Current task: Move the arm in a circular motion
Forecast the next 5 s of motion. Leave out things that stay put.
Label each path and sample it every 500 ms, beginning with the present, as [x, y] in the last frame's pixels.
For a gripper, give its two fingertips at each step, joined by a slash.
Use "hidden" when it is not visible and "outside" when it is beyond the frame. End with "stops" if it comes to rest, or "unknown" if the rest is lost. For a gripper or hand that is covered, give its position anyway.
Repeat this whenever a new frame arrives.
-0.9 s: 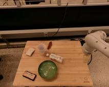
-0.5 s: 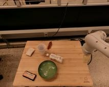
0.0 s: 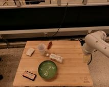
robot's right gripper: [84, 62]/[81, 50] [84, 62]/[81, 50] [81, 62]/[78, 50] [78, 61]/[74, 49] [76, 59]/[72, 48] [75, 58]/[70, 47] [71, 56]/[66, 46] [70, 55]/[64, 45] [68, 55]/[62, 45] [67, 55]/[61, 45] [66, 56]/[60, 46]

